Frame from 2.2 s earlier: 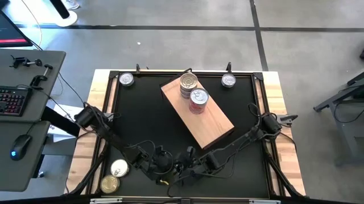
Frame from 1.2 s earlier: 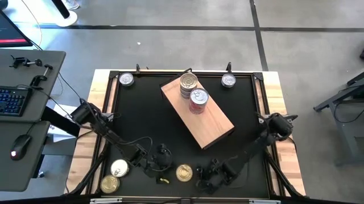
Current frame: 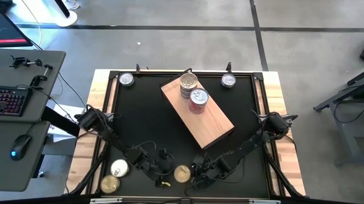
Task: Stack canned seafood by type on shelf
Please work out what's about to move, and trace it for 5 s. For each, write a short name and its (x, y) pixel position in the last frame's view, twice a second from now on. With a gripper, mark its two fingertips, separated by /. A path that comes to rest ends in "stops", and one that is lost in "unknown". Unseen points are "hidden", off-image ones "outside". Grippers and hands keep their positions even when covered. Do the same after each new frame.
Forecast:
small gold-lidded can: (182, 173) (181, 172) (181, 175) (182, 180) (184, 183) (185, 183) (184, 184) (182, 184) (184, 176) (186, 168) (186, 168)
left gripper: (173, 168)/(172, 166) (175, 170)/(175, 167) (174, 172)/(174, 169) (171, 173)/(171, 171) (173, 176)/(172, 173) (177, 178)/(176, 176) (178, 179)/(177, 177) (178, 179)/(177, 177) (179, 175)/(178, 173) (180, 168)/(179, 165) (182, 156)/(182, 154)
right gripper: (192, 175)/(191, 172) (186, 175)/(185, 172) (186, 177)/(186, 174) (192, 181)/(191, 178) (194, 182)/(193, 179) (193, 182)/(193, 180) (190, 182)/(189, 180) (187, 182)/(186, 180) (187, 181)/(187, 179) (189, 181)/(188, 178) (190, 178)/(190, 174)

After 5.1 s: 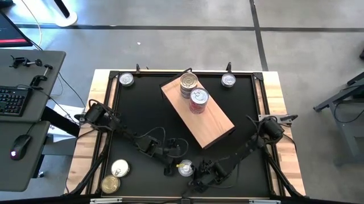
small gold-lidded can: (186, 168) (184, 171) (182, 174) (181, 172) hidden hidden hidden hidden hidden (208, 121) (208, 121)
left gripper: (182, 154)/(182, 152) (181, 160)/(181, 158) (180, 165)/(180, 163) (179, 165)/(179, 162) (168, 164)/(168, 162) (158, 164)/(158, 162) (150, 167)/(150, 165) (148, 165)/(148, 163) (146, 154)/(146, 152) (149, 150)/(149, 148) (152, 147)/(152, 145)
right gripper: (191, 177)/(191, 173) (187, 180)/(187, 171) (184, 182)/(183, 169) (181, 179)/(179, 165) (179, 174)/(177, 160) (178, 171)/(175, 157) (178, 171)/(175, 157) (175, 169)/(172, 156) (173, 159)/(170, 145) (201, 134)/(200, 120) (209, 127)/(209, 115)

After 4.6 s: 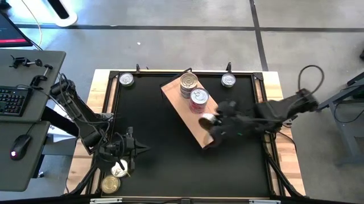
small gold-lidded can: (208, 121) (208, 120) (205, 117) (206, 116) (207, 116) (206, 115) (204, 115) (204, 115) (204, 115) (204, 115) hidden
tall red-labelled can: (198, 101) (197, 99) (195, 97) stops
right gripper: (209, 128)/(208, 114) (210, 127)/(210, 115) (208, 123)/(207, 111) (207, 122)/(207, 109) (206, 122)/(208, 108) (204, 116)/(206, 107) (205, 110)/(206, 106) (206, 115)/(207, 112) (202, 123)/(202, 120) (202, 123)/(201, 120) (201, 118)/(200, 115)

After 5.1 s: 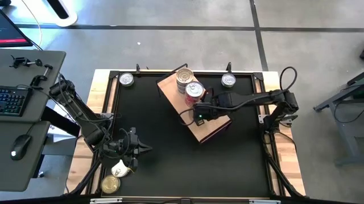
small gold-lidded can: hidden hidden hidden hidden (202, 111) (202, 111) hidden hidden hidden hidden (195, 105)
tall red-labelled can: (193, 94) (193, 94) (193, 94) (193, 94) (193, 94) (193, 94) (193, 93) (191, 91) (189, 88) stops
tall can with pale gold lid: (184, 80) (184, 80) (184, 80) (184, 80) (184, 80) (184, 80) (184, 80) (182, 77) (181, 75) stops
right gripper: (201, 116)/(200, 113) (197, 122)/(196, 119) (192, 123)/(191, 121) (193, 123)/(192, 120) (202, 122)/(201, 119) (202, 119)/(202, 116) (200, 117)/(200, 114) (198, 114)/(198, 111) (197, 111)/(196, 108) (199, 110)/(198, 107) (213, 115)/(213, 112)

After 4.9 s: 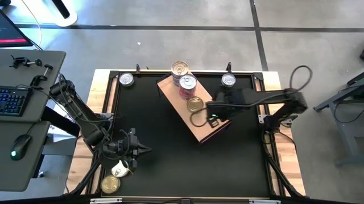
short silver can with orange and blue label: (120, 168) (120, 168) hidden hidden hidden (185, 163) (184, 166) stops
left gripper: (152, 151)/(152, 149) (141, 157)/(152, 148) (124, 166)/(140, 156) (117, 173)/(131, 164) (130, 175)/(144, 166) (172, 171)/(180, 158) (181, 173)/(187, 159) (179, 169)/(183, 159) (176, 164)/(177, 159) (177, 166)/(178, 162) (177, 168)/(178, 165)
right gripper: (210, 113)/(210, 110) (224, 123)/(223, 120) (235, 132)/(234, 130) (238, 144)/(236, 142) (236, 159)/(235, 156) (230, 168)/(229, 166) (215, 173)/(213, 170) (204, 170)/(203, 168) (195, 166)/(195, 163) (192, 168)/(192, 165) (189, 169)/(189, 167)

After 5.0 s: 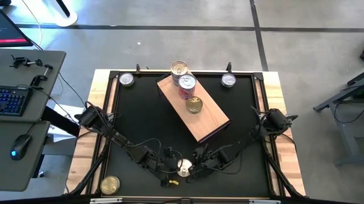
short silver can with orange and blue label: (184, 167) (183, 165) (183, 161) (182, 159) (183, 159) (183, 162) (183, 164) (182, 167) stops
left gripper: (177, 168)/(178, 165) (179, 167)/(179, 164) (178, 165)/(178, 162) (177, 150)/(177, 147) (178, 144)/(178, 141) (178, 149)/(179, 147) (177, 157)/(177, 154) (174, 161)/(174, 158) (171, 162)/(171, 160) stops
right gripper: (189, 169)/(189, 167) (187, 169)/(186, 166) (187, 166)/(187, 163) (197, 173)/(197, 170) (198, 178)/(197, 176) (187, 175)/(187, 172) (187, 172)/(187, 169) (189, 173)/(189, 170) (191, 175)/(191, 172) (190, 177)/(191, 171) (185, 176)/(187, 167)

